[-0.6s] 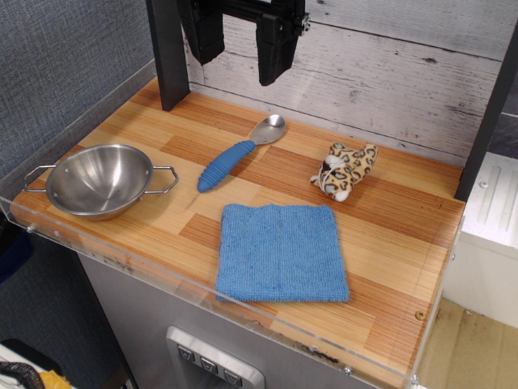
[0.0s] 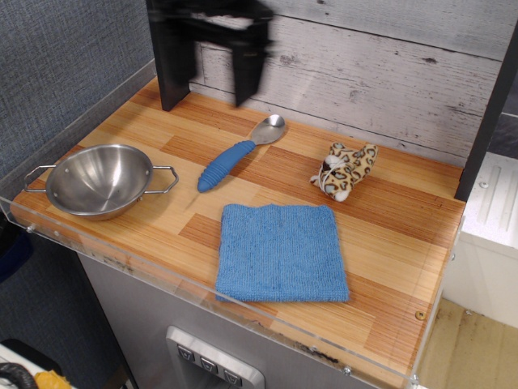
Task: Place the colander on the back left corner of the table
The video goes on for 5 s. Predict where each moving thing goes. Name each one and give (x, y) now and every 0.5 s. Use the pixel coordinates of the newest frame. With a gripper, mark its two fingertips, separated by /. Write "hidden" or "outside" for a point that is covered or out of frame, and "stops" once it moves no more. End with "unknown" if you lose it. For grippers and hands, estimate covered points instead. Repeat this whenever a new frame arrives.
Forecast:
steel colander: (100, 182) (100, 182) (100, 182) (100, 182) (100, 183) (100, 184) (98, 183) (95, 173) (98, 141) (106, 95) (140, 78)
black robot gripper: (178, 85)/(241, 105) (137, 118)/(190, 141) (96, 151)/(139, 177) (85, 173)/(121, 200) (92, 188)/(127, 215) (99, 203)/(133, 229) (107, 210)/(132, 231) (115, 200)/(125, 208) (117, 162)/(128, 169) (127, 114)/(138, 121) (160, 102)/(170, 108)

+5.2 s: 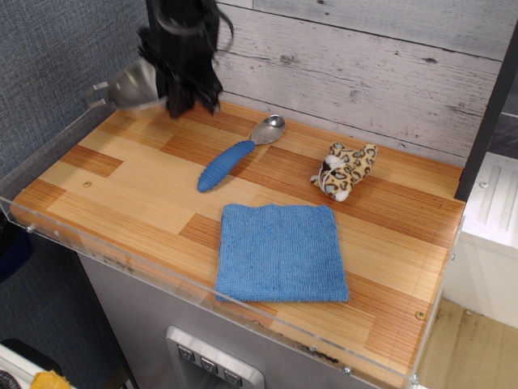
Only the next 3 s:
steel colander: (151, 83) (175, 112) (183, 118) stops
blue-handled spoon: (240, 152) (240, 152) (240, 152) (243, 154) (250, 160) (256, 167) (262, 173)
black robot gripper: (168, 110)/(177, 117) (190, 137)/(199, 144) (195, 139)/(209, 155) (185, 130)/(214, 159) (181, 105)/(217, 137) (181, 77)/(220, 109) (180, 49)/(223, 80)

